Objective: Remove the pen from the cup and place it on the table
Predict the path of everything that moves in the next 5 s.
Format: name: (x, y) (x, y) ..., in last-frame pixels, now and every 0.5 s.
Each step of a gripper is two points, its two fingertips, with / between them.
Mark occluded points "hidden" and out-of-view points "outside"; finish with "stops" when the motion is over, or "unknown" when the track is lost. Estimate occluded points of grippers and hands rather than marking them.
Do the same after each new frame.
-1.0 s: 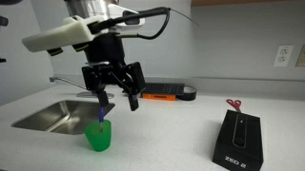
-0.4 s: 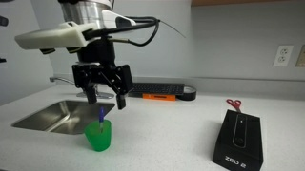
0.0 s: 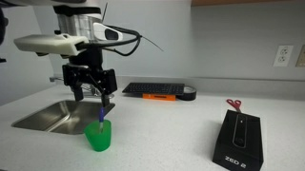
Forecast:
gray pen with blue cap: (101, 126) (101, 126) (101, 126) (101, 126) (98, 127) (99, 120) (118, 98) (133, 112) (139, 122) (143, 124) (142, 123)
green plastic cup: (99, 135) (99, 135) (99, 135) (98, 135) (91, 134) stops
black two-finger robot gripper: (79, 100)/(106, 106) (84, 102)/(108, 108) (89, 106)/(111, 113) (95, 111)/(110, 115) (102, 114)/(106, 114) (104, 105)/(108, 106) (123, 82)/(127, 83) (139, 98)/(143, 99) (144, 108)/(149, 110) (144, 100)/(154, 105) (142, 97)/(158, 102)

